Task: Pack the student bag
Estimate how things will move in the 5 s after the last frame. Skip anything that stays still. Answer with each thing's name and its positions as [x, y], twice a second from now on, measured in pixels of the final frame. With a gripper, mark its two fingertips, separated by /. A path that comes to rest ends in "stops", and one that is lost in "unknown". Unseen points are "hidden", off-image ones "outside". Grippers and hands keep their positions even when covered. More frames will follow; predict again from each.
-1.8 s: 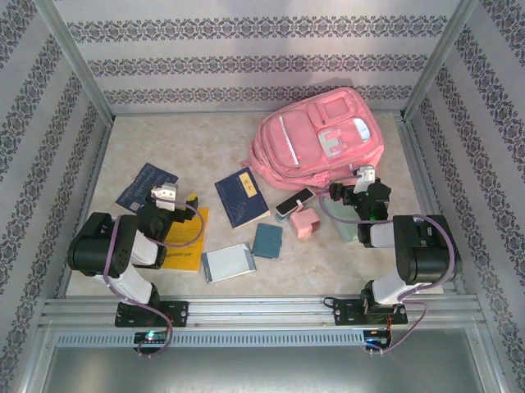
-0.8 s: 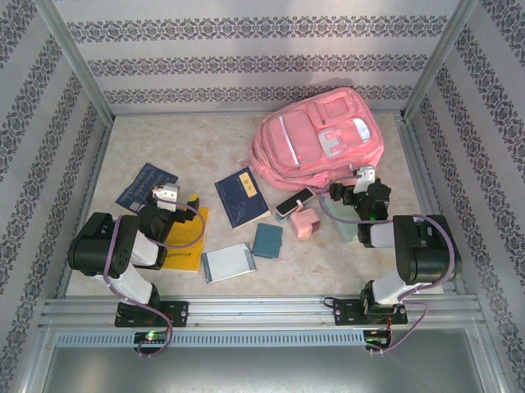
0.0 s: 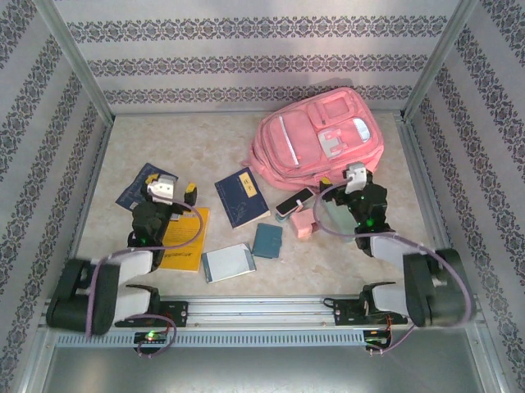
pink backpack: [316, 140] [316, 140] [316, 140] [316, 140] [316, 140] [316, 140] [316, 140] [305, 149] [291, 160] [281, 170] [277, 175]
robot's left gripper: [160, 176]/[190, 183] [195, 143]/[229, 155] [185, 182]/[217, 185] [186, 183]/[215, 179] [188, 188]/[214, 181] [189, 188]/[215, 180] [189, 188]/[214, 181] [188, 189]/[213, 181] [173, 182]/[198, 172] [190, 206]/[207, 192] [215, 210]/[226, 196]
robot's right gripper: [325, 177]/[353, 171] [272, 171]/[303, 155] [286, 167]/[317, 160] [281, 165]/[305, 164] [282, 157]/[299, 156] [263, 163]/[275, 160] [269, 162]/[269, 162] [274, 134]/[275, 134] [248, 168]/[248, 167] [251, 205]/[251, 204] [237, 212]/[237, 212]

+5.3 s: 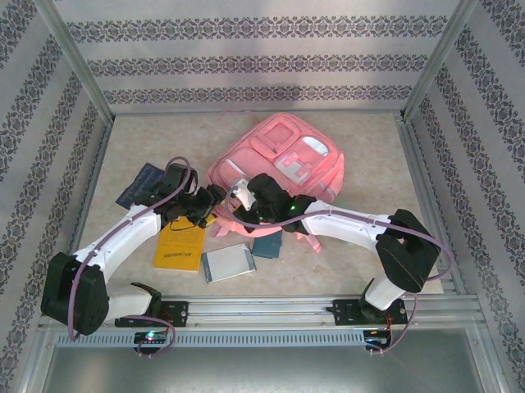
pink pencil sharpener box: [305, 225] [305, 225] [305, 225] [300, 225] [299, 225] [299, 225] [296, 225] stops
mint green pencil case: [345, 218] [345, 218] hidden [345, 219] [345, 221] [345, 223] [345, 227] [345, 229] [342, 234] stops
robot's left gripper: [217, 215]/[228, 200] [223, 210]/[229, 202] [227, 205]/[227, 204] [227, 196]/[227, 196] [225, 191]/[226, 191] [226, 191]/[226, 191] [224, 193]/[224, 193] [212, 183]/[226, 181] [252, 212]/[266, 215] [268, 218]/[282, 221] [271, 222]/[282, 224]
robot's right gripper: [235, 213]/[235, 212] [235, 216]/[235, 215] [238, 210]/[252, 197] [272, 158]/[286, 157] [250, 187]/[258, 185] [253, 186]/[257, 185] [250, 193]/[251, 193] [257, 169]/[257, 169] [261, 152]/[261, 152] [260, 152]/[261, 153] [257, 155]/[258, 156]

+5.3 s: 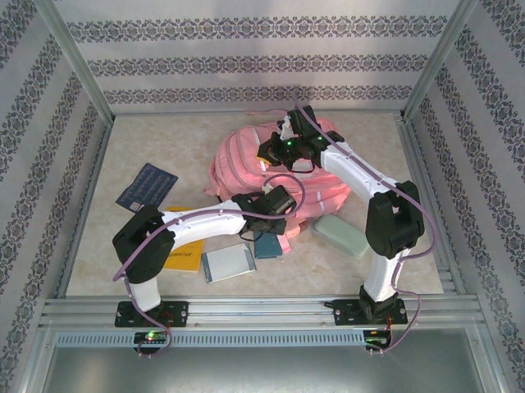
pink backpack: [281, 171] [281, 171] [281, 170] [282, 173] [280, 174] [281, 175] [284, 173] [265, 166] [260, 163] stops
robot's left gripper: [273, 222]/[278, 223] [266, 219]/[269, 220] [259, 218]/[262, 218] [232, 208]/[234, 208] [220, 202]/[223, 201] [224, 201]/[227, 201] [230, 194]/[232, 193] [243, 206]/[245, 205] [246, 209]/[249, 208] [254, 211]/[257, 211] [256, 213]/[258, 213]
robot's right gripper: [258, 156]/[258, 157] [258, 158]/[258, 158] [258, 159]/[258, 160] [257, 164]/[257, 164] [246, 167]/[258, 166] [297, 175]/[298, 175] [301, 214]/[302, 214] [301, 171]/[309, 174] [283, 191]/[292, 199] [268, 196]/[275, 209] [273, 196]/[273, 197]

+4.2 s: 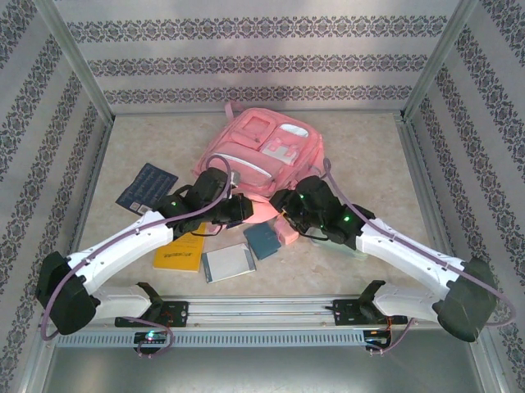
pink backpack: [260, 163] [261, 161] [263, 161] [267, 162] [272, 164] [271, 164] [273, 164] [274, 164] [275, 163] [275, 163] [279, 159]
black smartphone: hidden hidden hidden hidden [306, 207] [307, 207] hidden hidden hidden [307, 207] [317, 206]
robot's left gripper: [250, 210]/[252, 209] [257, 211]/[259, 211] [253, 213]/[256, 213] [226, 200]/[227, 199] [224, 201]/[224, 201] [225, 203]/[225, 203] [231, 203]/[232, 203] [236, 206]/[236, 206] [236, 205]/[236, 205] [235, 203]/[236, 203] [231, 187]/[231, 187]
robot's right gripper: [273, 201]/[282, 213] [264, 195]/[270, 207] [281, 193]/[281, 194] [293, 193]/[293, 194] [301, 193]/[302, 193] [308, 189]/[320, 192] [260, 211]/[269, 196] [244, 200]/[249, 187] [246, 202]/[249, 190] [250, 197]/[250, 197] [265, 187]/[266, 186]

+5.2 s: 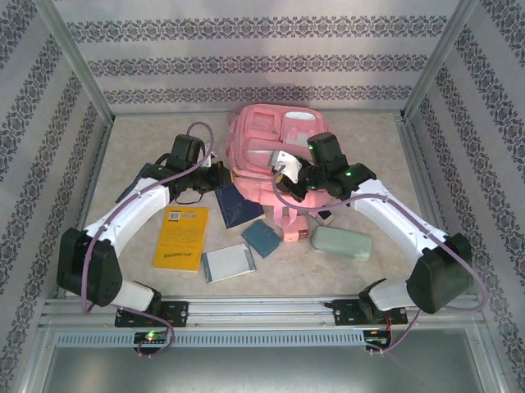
pink backpack: [280, 156] [283, 150] [286, 147] [284, 145] [275, 153] [262, 179] [262, 179] [262, 179] [262, 176] [255, 169] [245, 164]
robot's left gripper: [231, 179]/[231, 179] [230, 160]/[230, 160] [233, 150]/[233, 150] [197, 135]/[208, 127] [177, 139]/[189, 130] [205, 149]/[219, 146] [250, 178]/[261, 183] [258, 192]/[264, 196] [263, 193]/[263, 194] [250, 141]/[250, 141] [246, 116]/[246, 116]
robot's right gripper: [274, 182]/[274, 181] [284, 173]/[284, 172] [286, 171]/[287, 170] [281, 153]/[281, 152] [239, 169]/[239, 168] [260, 223]/[258, 204] [284, 187]/[296, 173] [291, 189]/[305, 177] [295, 185]/[307, 177] [310, 173]/[317, 172] [295, 167]/[302, 168]

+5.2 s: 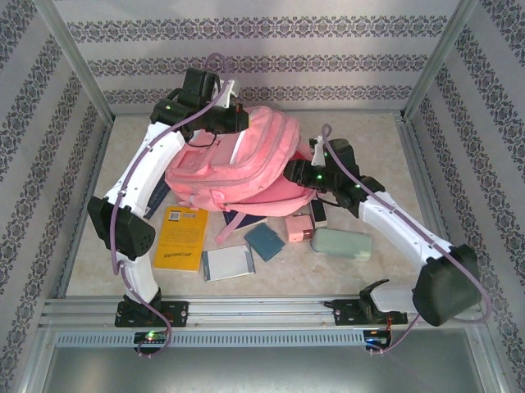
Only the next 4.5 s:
pink backpack: [240, 163] [238, 169] [237, 172] [235, 169] [233, 164] [231, 160] stops
black smartphone: [317, 208] [317, 208] [317, 208] [317, 208] [317, 208] [317, 208] [317, 208] [331, 200] [328, 176] [294, 165]
robot's left gripper: [248, 123]/[248, 123] [256, 138]/[257, 138] [262, 147]/[263, 145] [256, 139]/[256, 139] [246, 125]/[246, 124] [240, 116]/[240, 116] [238, 112]/[238, 112] stops
robot's right gripper: [285, 168]/[293, 171] [271, 160]/[276, 166] [270, 162]/[274, 168] [273, 165]/[277, 170] [290, 172]/[300, 177] [309, 197]/[329, 199] [307, 209]/[325, 208] [320, 204]/[331, 205] [326, 177]/[337, 180] [281, 168]/[288, 173]

